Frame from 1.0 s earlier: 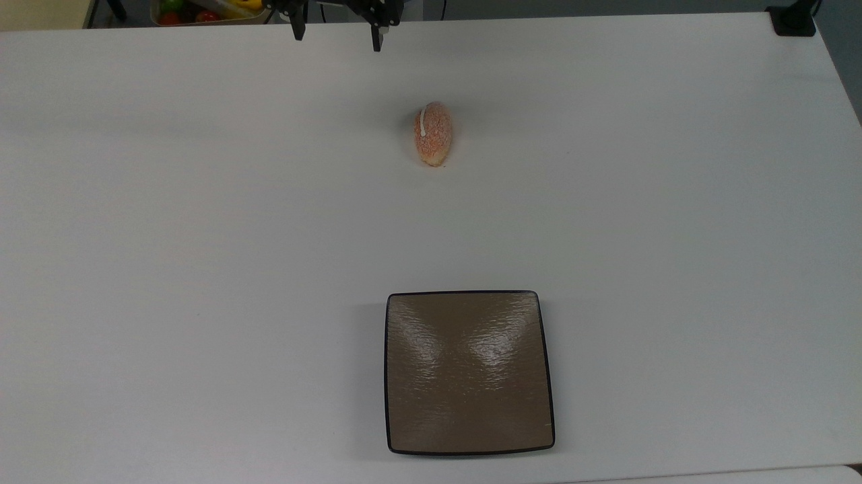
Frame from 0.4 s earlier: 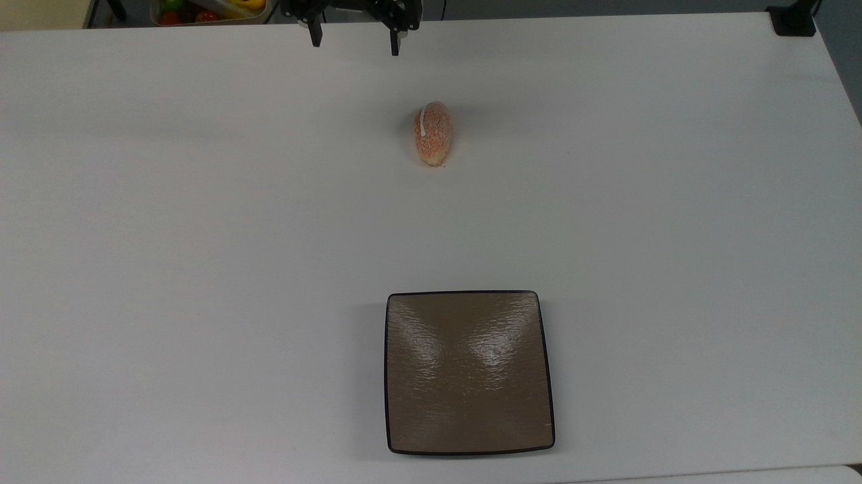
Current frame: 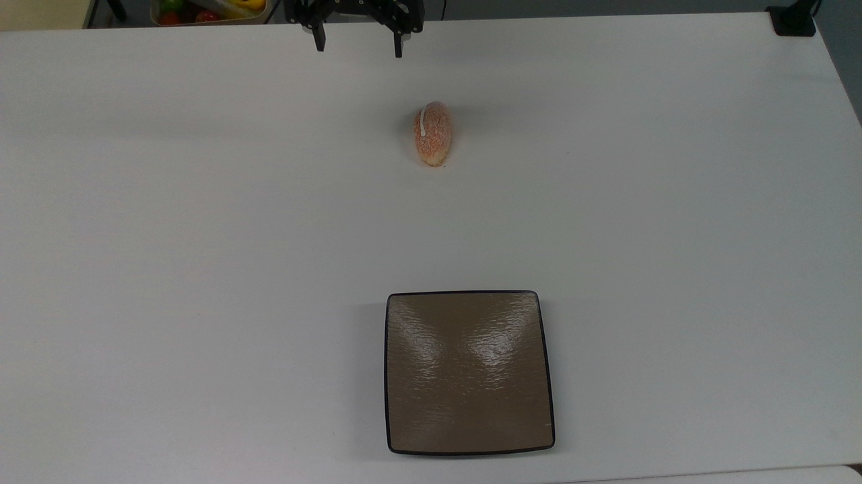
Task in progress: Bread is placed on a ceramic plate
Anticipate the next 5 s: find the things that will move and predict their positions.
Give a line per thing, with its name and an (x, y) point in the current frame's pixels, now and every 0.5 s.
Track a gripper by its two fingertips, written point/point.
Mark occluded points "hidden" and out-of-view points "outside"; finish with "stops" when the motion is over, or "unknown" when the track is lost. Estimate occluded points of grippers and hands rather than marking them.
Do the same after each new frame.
bread roll: (432, 133) (432, 133) (432, 133) (432, 133) (434, 134) (436, 136) (437, 147) (440, 192) (446, 262) (456, 305) (458, 311)
gripper: (325, 47)/(396, 52) (366, 64)/(431, 66) (397, 93)/(454, 91) (401, 126)/(455, 124) (413, 131)/(459, 128) (426, 132)/(445, 131) (427, 141)/(447, 141) (428, 181)/(450, 183) (434, 255)/(457, 259) (447, 299)/(471, 304) (443, 301)/(481, 311)

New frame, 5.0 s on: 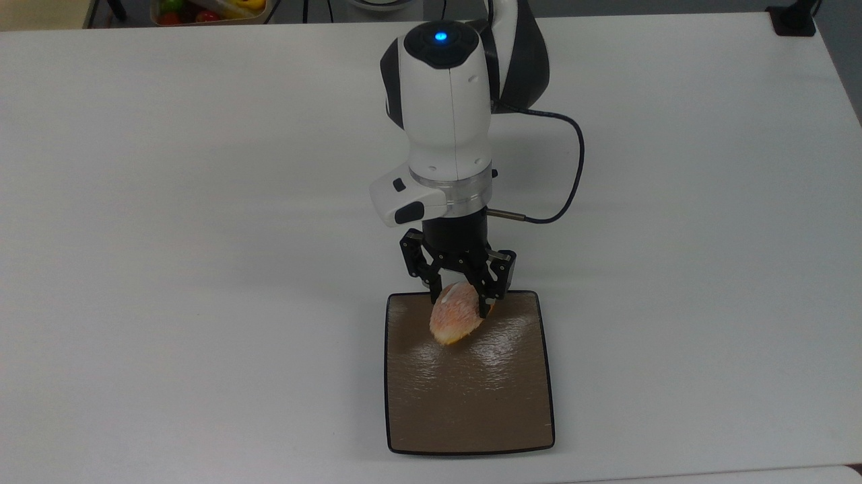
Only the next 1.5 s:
bread roll: (458, 312) (492, 366) (485, 364) (485, 364)
gripper: (441, 300)/(483, 312) (435, 299)/(489, 315) (416, 286)/(478, 304) (382, 196)/(449, 206)

